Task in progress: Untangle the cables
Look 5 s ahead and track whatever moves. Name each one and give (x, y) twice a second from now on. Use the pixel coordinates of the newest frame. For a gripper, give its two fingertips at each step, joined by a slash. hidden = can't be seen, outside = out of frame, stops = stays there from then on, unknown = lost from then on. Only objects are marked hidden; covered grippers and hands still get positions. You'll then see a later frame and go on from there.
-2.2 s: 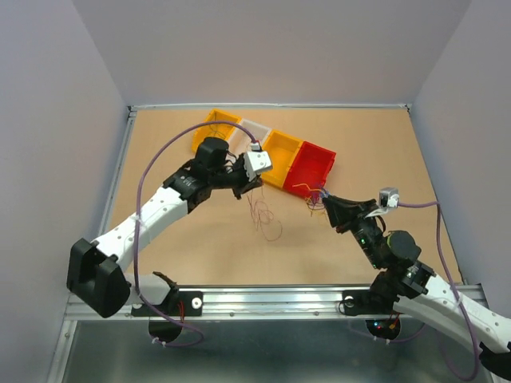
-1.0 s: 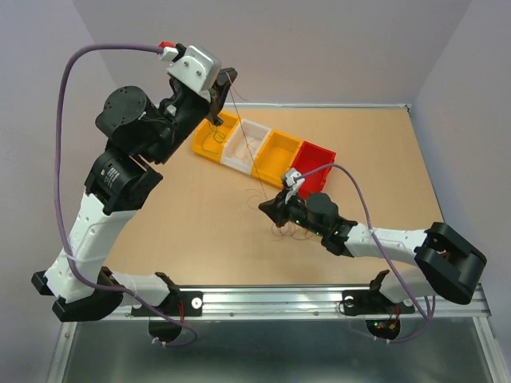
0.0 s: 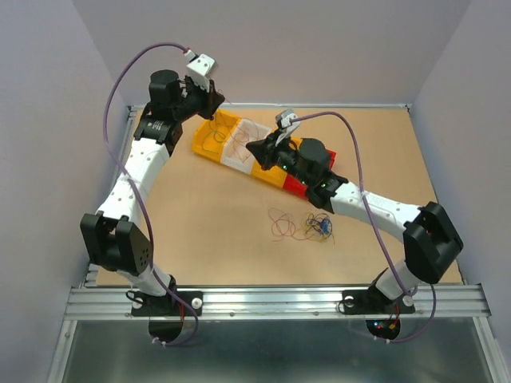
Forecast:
red cable: (244, 136) (277, 132) (276, 142) (276, 153) (275, 162) (274, 163) (274, 163) (274, 163) (273, 163) (271, 162) (267, 161)
robot's left gripper: (224, 97)/(224, 97) (271, 118)/(271, 118) (274, 138)/(274, 138) (271, 139)/(271, 139) (278, 153)/(278, 153) (273, 155)/(277, 159) (269, 138)/(282, 149) (278, 147)/(282, 153) (278, 161)/(278, 161) (269, 152)/(269, 152) (262, 152)/(277, 166)
robot's right gripper: (249, 143)/(249, 143) (278, 135)/(278, 135) (276, 155)/(276, 155) (277, 142)/(288, 142) (300, 163)/(311, 164) (317, 185)/(328, 185) (311, 195)/(323, 195) (310, 194)/(321, 194) (311, 194)/(322, 194) (311, 196)/(322, 195) (307, 201)/(320, 200)

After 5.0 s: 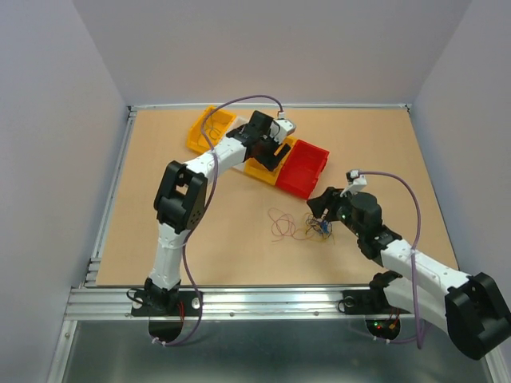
red cable: (285, 226) (285, 226) (285, 226) (287, 222) (282, 212) (265, 171) (274, 149) (263, 160) stops
yellow cable: (316, 229) (316, 229) (321, 235) (322, 235) (327, 229) (330, 228) (329, 228) (325, 230) (300, 235) (292, 238) (291, 238)
dark purple cable: (319, 224) (319, 224) (319, 227) (321, 224) (327, 219) (328, 217) (328, 217) (322, 220) (297, 227) (288, 230) (287, 232)
dark purple cable: (321, 226) (321, 226) (321, 229) (323, 226) (329, 222) (331, 220) (330, 219) (325, 222) (300, 229) (291, 232) (290, 233)
blue cable: (324, 227) (324, 228) hidden (324, 235) (327, 234) hidden hidden hidden (300, 239) stops
robot's left gripper: (262, 152)/(277, 166) (270, 166)/(284, 189) (274, 199)/(281, 222) (280, 201)/(286, 212) (283, 210)/(283, 210) (261, 151)/(261, 151) (269, 138)/(269, 138) (250, 130)/(267, 147) (265, 186)/(273, 208) (279, 197)/(280, 218) (282, 201)/(282, 221)
robot's right gripper: (307, 201)/(320, 200) (305, 210)/(321, 212) (307, 222)/(319, 225) (315, 219)/(315, 219) (323, 216)/(323, 216) (325, 216)/(325, 216) (325, 214)/(325, 214) (319, 219)/(319, 219) (287, 230)/(287, 230) (283, 233)/(284, 232) (282, 234)/(283, 234)

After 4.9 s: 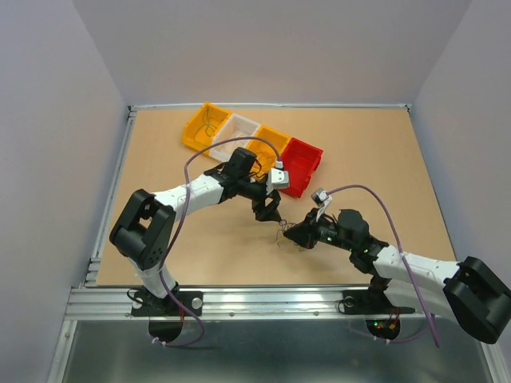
yellow cable: (291, 238) (291, 239) (290, 238) (253, 186) (219, 142) (224, 143) (224, 132) (237, 139) stops
dark purple cable: (287, 231) (287, 233) (283, 227) (291, 220) (295, 211) (303, 214) (303, 218) (303, 218) (302, 220) (299, 223) (285, 233)
dark purple cable: (290, 233) (290, 235) (290, 231) (295, 224) (300, 214) (306, 217) (306, 221) (306, 221) (305, 223) (301, 226) (287, 236)
blue cable: (298, 239) (298, 239) (298, 240) (300, 229) (303, 216) (309, 220) (308, 223) (308, 224) (307, 225) (303, 228) (288, 240)
robot's left gripper: (281, 200)/(282, 220) (284, 208)/(283, 224) (282, 210)/(282, 210) (251, 161)/(251, 161) (192, 132)/(192, 132) (201, 127)/(201, 127) (210, 101)/(210, 101) (230, 132)/(230, 132) (237, 136)/(237, 136) (222, 113)/(240, 125) (244, 152)/(261, 172)
robot's right gripper: (282, 234)/(283, 233) (282, 235)/(283, 234) (283, 232)/(283, 232) (284, 229)/(284, 229) (299, 219)/(299, 219) (303, 222)/(303, 222) (302, 224)/(302, 224) (302, 223)/(302, 223) (301, 225)/(301, 225) (300, 228)/(300, 228) (273, 245)/(283, 234)

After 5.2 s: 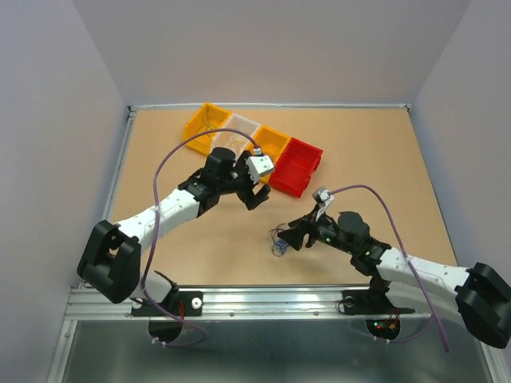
dark purple cable: (279, 237) (279, 236) (275, 241) (275, 235) (265, 202) (215, 174) (177, 159) (216, 164) (260, 163) (285, 137) (291, 140)
dark purple cable: (280, 241) (280, 241) (277, 245) (280, 240) (297, 221) (321, 221) (342, 224) (343, 223) hidden (343, 228) (343, 228)
blue cable: (280, 246) (280, 247) (278, 247) (283, 248) (296, 223) (316, 221) (342, 228) (347, 228) hidden (344, 230) (344, 230)
robot's left gripper: (257, 174)/(268, 197) (267, 191)/(273, 213) (277, 212)/(280, 229) (278, 218)/(278, 218) (255, 173)/(255, 173) (190, 140)/(190, 140) (133, 134)/(133, 134) (202, 141)/(202, 141) (252, 129)/(252, 129) (289, 105)/(289, 105) (298, 118)/(298, 118)
robot's right gripper: (277, 235)/(286, 225) (282, 239)/(293, 234) (283, 238)/(283, 238) (290, 229)/(290, 229) (325, 208)/(325, 208) (359, 213)/(359, 213) (378, 224)/(378, 224) (309, 216)/(327, 215) (300, 214)/(319, 209) (319, 205)/(337, 203) (320, 206)/(338, 204)

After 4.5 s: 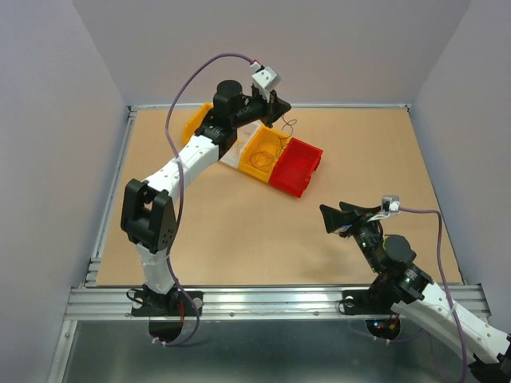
dark purple cable: (285, 137) (291, 140) (300, 132) (303, 125) (295, 159) (292, 170) stops
dark purple cable: (343, 228) (343, 228) (343, 228) (343, 228) (343, 228) (343, 228) (339, 225) (326, 223) (305, 218) (298, 225) (297, 222)
blue cable: (344, 230) (344, 230) (344, 230) (344, 230) (344, 230) (344, 230) (344, 230) hidden (312, 217) (304, 227) (302, 223)
robot's left gripper: (289, 105)/(289, 105) (298, 118)/(298, 118) (310, 103)/(310, 103) (308, 92)/(308, 92) (302, 131)/(302, 131) (294, 145)/(304, 160) (288, 145)/(302, 168) (273, 177)/(285, 200) (282, 184)/(290, 209) (285, 198)/(291, 221) (289, 200)/(292, 224)
robot's right gripper: (319, 205)/(337, 203) (320, 206)/(338, 204) (321, 206)/(339, 204) (321, 207)/(339, 205) (322, 207)/(340, 205) (325, 205)/(343, 205) (332, 212)/(352, 223) (337, 227)/(342, 230) (312, 217)/(312, 217) (303, 223)/(303, 223) (302, 219)/(302, 219)

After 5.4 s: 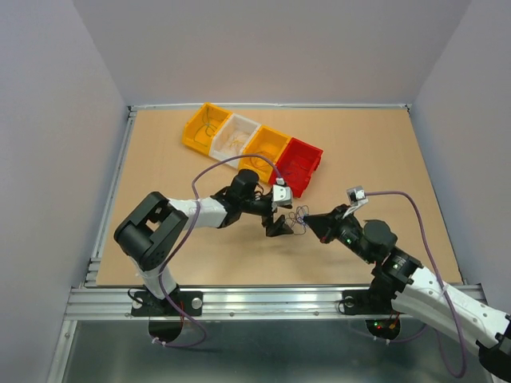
dark purple cable: (299, 219) (306, 222) (313, 216) (302, 201) (332, 235) (306, 204) (292, 177) (244, 139) (201, 115) (242, 121) (289, 138)
blue cable: (303, 219) (310, 219) (316, 211) (333, 191) (342, 202) (320, 165) (318, 138) (370, 122) (360, 145) (324, 172) (357, 172)
robot's left gripper: (293, 208)/(294, 232) (307, 222)/(307, 222) (306, 214)/(306, 214) (287, 180)/(290, 193) (279, 177)/(285, 202) (292, 188)/(297, 213) (305, 192)/(305, 192) (254, 148)/(254, 148) (201, 117)/(201, 117) (250, 134)/(250, 134) (287, 144)/(287, 144)
robot's right gripper: (302, 218)/(302, 218) (310, 211)/(310, 211) (334, 191)/(334, 191) (367, 175)/(367, 175) (351, 158)/(351, 158) (338, 120)/(338, 120) (309, 96)/(309, 96) (431, 108)/(431, 108) (402, 115)/(402, 115) (336, 126)/(336, 126) (377, 141)/(377, 141)

